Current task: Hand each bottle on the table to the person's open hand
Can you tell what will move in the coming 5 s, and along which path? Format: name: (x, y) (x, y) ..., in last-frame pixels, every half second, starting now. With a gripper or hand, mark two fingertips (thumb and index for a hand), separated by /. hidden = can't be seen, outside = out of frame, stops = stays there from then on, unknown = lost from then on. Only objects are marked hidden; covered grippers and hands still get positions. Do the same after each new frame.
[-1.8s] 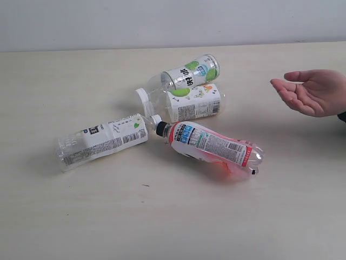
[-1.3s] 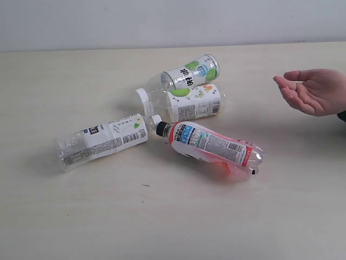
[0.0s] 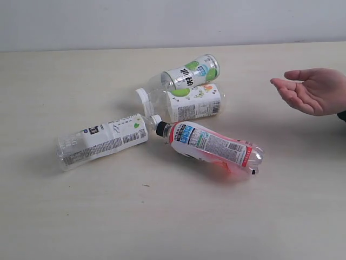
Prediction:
clear bottle with white label: (105, 142) (105, 142) (105, 142) (105, 142) (105, 142) (105, 142) (102, 143) (96, 135) (95, 116) (120, 113) (197, 92)
pink bottle with black cap: (211, 147) (211, 147) (211, 147) (211, 147) (211, 147) (211, 147) (211, 149) (211, 151) (213, 145) (216, 141) (216, 140)
person's hand: (284, 75)/(270, 81) (287, 78)/(265, 84) (289, 80)/(264, 85) (287, 81)/(263, 86) (285, 82)/(261, 88) stops
robot's left gripper: outside (73, 87)/(74, 88) (103, 103)/(123, 141) (107, 104)/(126, 140) (107, 121)/(125, 154) (110, 129)/(127, 162) (111, 137)/(121, 159) (106, 128)/(116, 150) (97, 104)/(112, 127) (129, 113)/(155, 136) (191, 91)/(228, 99)

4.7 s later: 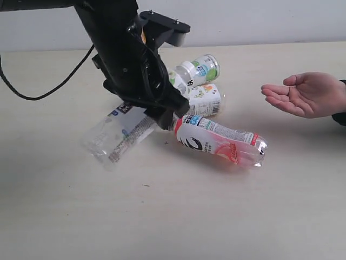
clear bottle with white label: (135, 117) (239, 75) (294, 65) (301, 84) (301, 91) (305, 95) (306, 96) (310, 97) (318, 93) hidden hidden
person's hand: (283, 82)/(261, 87) (283, 82)/(261, 88) (285, 82)/(263, 88) (287, 82)/(266, 95) (289, 84)/(268, 98) (292, 84)/(269, 98) (293, 85)/(270, 97) (292, 86)/(263, 99) (293, 86)/(261, 103) outside outside
robot's left gripper: (139, 107)/(168, 127) (232, 72)/(273, 63) (292, 56)/(324, 30) (288, 86)/(314, 65) (292, 87)/(319, 67) (290, 92)/(321, 72) (286, 98)/(330, 72) (289, 95)/(334, 70) (279, 93)/(322, 70) (255, 90)/(282, 79) (230, 90)/(230, 90)

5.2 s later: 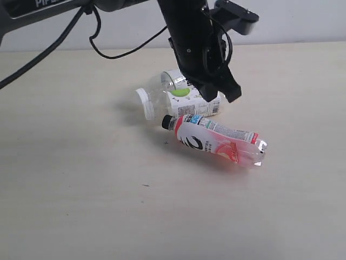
pink bottle with black cap: (216, 140) (216, 140) (216, 140) (216, 140) (216, 140) (216, 140) (216, 140) (216, 140) (216, 141) (225, 139) (264, 105)
person's hand: outside outside (316, 46)/(302, 52) (292, 69)/(268, 72) (293, 68)/(271, 70) (294, 67)/(273, 67) (292, 69)/(273, 69) (291, 70)/(267, 74) (291, 71)/(266, 76) (290, 73)/(267, 78) (291, 74)/(268, 80)
robot's left gripper: (212, 98)/(213, 98) (224, 113)/(224, 113) (209, 130)/(209, 130) (218, 126)/(218, 126) (227, 102)/(211, 149) (228, 99)/(210, 152) (229, 98)/(211, 151) (229, 112)/(213, 161) (229, 120)/(214, 168) (224, 136)/(217, 160) (264, 93)/(286, 115)

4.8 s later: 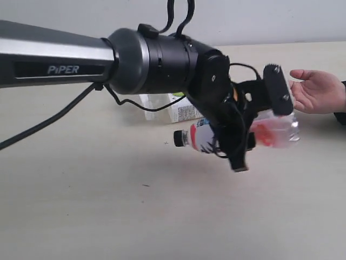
pink bottle with black cap: (240, 133) (301, 62) (299, 69) (298, 77) (299, 86) (300, 90) (305, 92) (318, 93) (325, 90) hidden hidden
person's hand: (290, 73)/(268, 78) (292, 75)/(267, 82) (292, 76)/(267, 84) (293, 77)/(268, 86) (294, 79)/(270, 91) (295, 80)/(269, 94) (295, 82)/(266, 97) (297, 82)/(266, 95) (294, 81)/(276, 86) outside outside
robot's left gripper: (243, 125)/(247, 153) (299, 45)/(340, 47) (281, 55)/(314, 47) (290, 74)/(318, 62) (290, 88)/(317, 78) (291, 89)/(318, 80) (287, 92)/(325, 78) (288, 91)/(329, 78) (272, 50)/(309, 43) (264, 50)/(265, 51) (196, 74)/(196, 74)

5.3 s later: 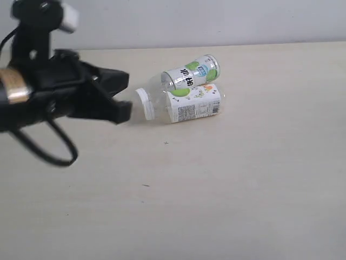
person's hand: outside outside outside outside outside outside outside (280, 97)/(263, 113) (269, 106)/(251, 123) (270, 104)/(251, 120) (269, 103)/(250, 119)
robot's left gripper: (128, 82)/(129, 82) (18, 107)/(18, 107) outside stops
robot's right gripper: outside outside outside outside outside (264, 59)/(264, 59) (214, 92)/(204, 67) (202, 104)/(191, 74) (200, 113)/(190, 84) (199, 122)/(190, 93) (199, 121)/(191, 99)

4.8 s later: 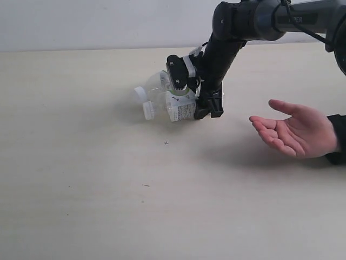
wide bottle with butterfly label: (185, 104) (189, 113) (198, 50) (266, 21) (309, 52) (310, 106) (308, 114) (308, 113) (307, 114) (305, 116) (304, 118)
clear bottle with lime label: (181, 77) (181, 78) (184, 85) (186, 87) (187, 87) (185, 85) (184, 84) (186, 86) stops
person's hand: (269, 102)/(250, 118) (269, 103)/(249, 119) (268, 103)/(247, 120) (269, 101)/(246, 117) (272, 101)/(250, 116) (274, 106)/(253, 120) (275, 106)/(258, 117) (276, 104)/(260, 114) (277, 104)/(261, 114) (278, 105)/(262, 114) (287, 106)/(265, 115)
robot's right gripper: (198, 118)/(191, 95) (203, 129)/(193, 108) (195, 74)/(209, 51) (230, 24)/(267, 11) (287, 60)/(332, 53) (285, 125)/(327, 123) (283, 125)/(323, 123) (283, 125)/(324, 122) (282, 125)/(322, 123) (279, 127)/(326, 122) (283, 61)/(334, 51)

